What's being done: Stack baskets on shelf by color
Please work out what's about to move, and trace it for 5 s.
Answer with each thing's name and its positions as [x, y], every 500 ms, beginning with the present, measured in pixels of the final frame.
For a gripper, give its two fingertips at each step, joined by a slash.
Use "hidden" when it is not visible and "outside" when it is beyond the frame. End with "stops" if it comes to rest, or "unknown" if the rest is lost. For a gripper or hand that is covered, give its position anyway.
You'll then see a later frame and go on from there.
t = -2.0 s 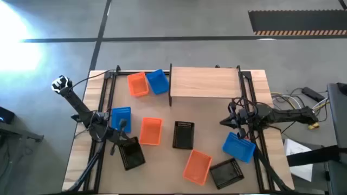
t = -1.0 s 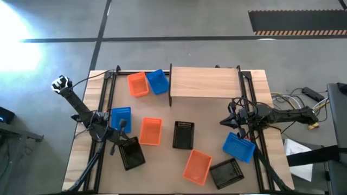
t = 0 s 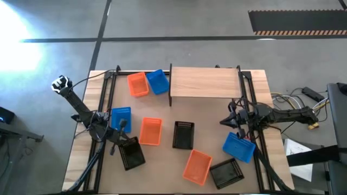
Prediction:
black plastic basket: [183, 135] [183, 135] [183, 135] [183, 135] [183, 135] [184, 129] [196, 101] [218, 80] [228, 78] stops
robot's right gripper: [220, 123]/[220, 123] [225, 113]/[225, 113] [212, 120]/[212, 120] [193, 144]/[192, 139] [179, 152]/[180, 145] [184, 144]/[184, 144] [191, 119]/[191, 119] [220, 89]/[220, 89] [229, 94]/[229, 93] [235, 88]/[237, 83] [210, 124]/[211, 120]

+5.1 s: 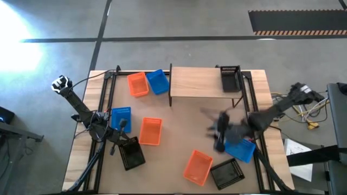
orange plastic basket: [198, 168] [198, 168] [198, 168] [196, 160] [197, 140] [203, 115] [209, 90] [211, 80] stops
robot's right gripper: [206, 136]/[206, 131] [188, 175]/[188, 170] [191, 189]/[193, 180] [195, 176]/[195, 175] [200, 132]/[200, 132] [208, 93]/[208, 93] [211, 90]/[211, 90] [214, 96]/[215, 92] [219, 138]/[221, 137] [222, 147]/[228, 146] [220, 142]/[226, 141]

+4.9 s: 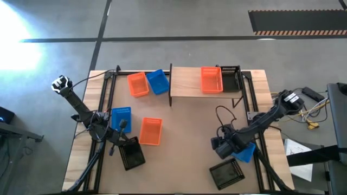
blue plastic basket: [239, 147] [231, 141] [210, 127] [189, 103] [187, 77] stops
robot's right gripper: [220, 143]/[227, 142] [216, 144]/[218, 143] [202, 144]/[202, 144] [183, 105]/[183, 105] [185, 87]/[185, 87] [185, 88]/[185, 88] [185, 89]/[186, 85] [186, 87]/[186, 87] [186, 88]/[186, 87] [187, 89]/[187, 85] [188, 117]/[188, 113]

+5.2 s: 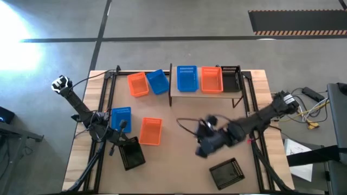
black plastic basket: [227, 173] [227, 173] [227, 173] [227, 173] [220, 162] [217, 127] [224, 86] [235, 72] [233, 76] stops
robot's right gripper: [195, 136]/[196, 133] [208, 175]/[210, 173] [209, 181]/[215, 178] [212, 182]/[217, 180] [213, 179]/[213, 179] [214, 144]/[214, 144] [227, 91]/[227, 91] [233, 83]/[233, 83] [233, 86]/[233, 85] [233, 87]/[234, 83] [228, 89]/[230, 86]

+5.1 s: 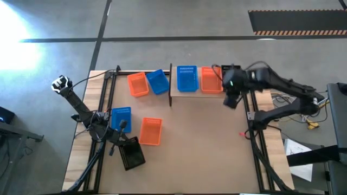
orange plastic basket: [151, 131] [151, 131] [151, 131] [151, 131] [151, 131] [151, 131] [151, 131] [153, 131] [176, 132] [205, 101] [214, 73]
robot's left gripper: [134, 144]/[134, 144] [134, 144]/[134, 144] [135, 140]/[135, 140] [126, 140]/[126, 140] [138, 137]/[138, 137] [154, 147]/[154, 149] [152, 141]/[151, 148] [149, 140]/[149, 141] [162, 148]/[162, 148] [203, 105]/[203, 105] [210, 89]/[210, 89]
robot's right gripper: [226, 92]/[227, 90] [205, 126]/[205, 125] [196, 142]/[196, 142] [209, 153]/[209, 152] [205, 157]/[206, 157] [204, 161]/[204, 161] [204, 161]/[204, 161] [205, 163]/[205, 163] [215, 169]/[215, 168] [215, 167]/[215, 166] [215, 166]/[215, 165]

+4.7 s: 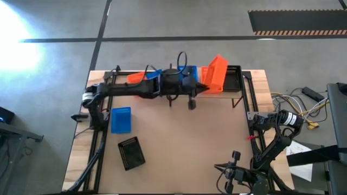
orange plastic basket: [215, 72] [213, 74] [214, 73] [212, 76] [210, 79] stops
robot's left gripper: [207, 87]/[207, 87] [209, 87]/[209, 87] [208, 85]/[208, 85] [208, 85]/[208, 85] [206, 84]/[207, 87] [201, 84]/[202, 89] [163, 125]/[162, 130] [135, 152]/[136, 157] [143, 126]/[145, 132] [137, 91]/[140, 98] [158, 88]/[160, 95]
robot's right gripper: [215, 166]/[215, 165] [215, 166]/[215, 165] [215, 165]/[215, 165] [215, 165]/[215, 164] [215, 165]/[215, 164] [215, 165]/[215, 164] [214, 162]/[214, 162] [212, 160]/[212, 159] [208, 154]/[208, 154] [206, 156]/[206, 155] [206, 156]/[206, 155]

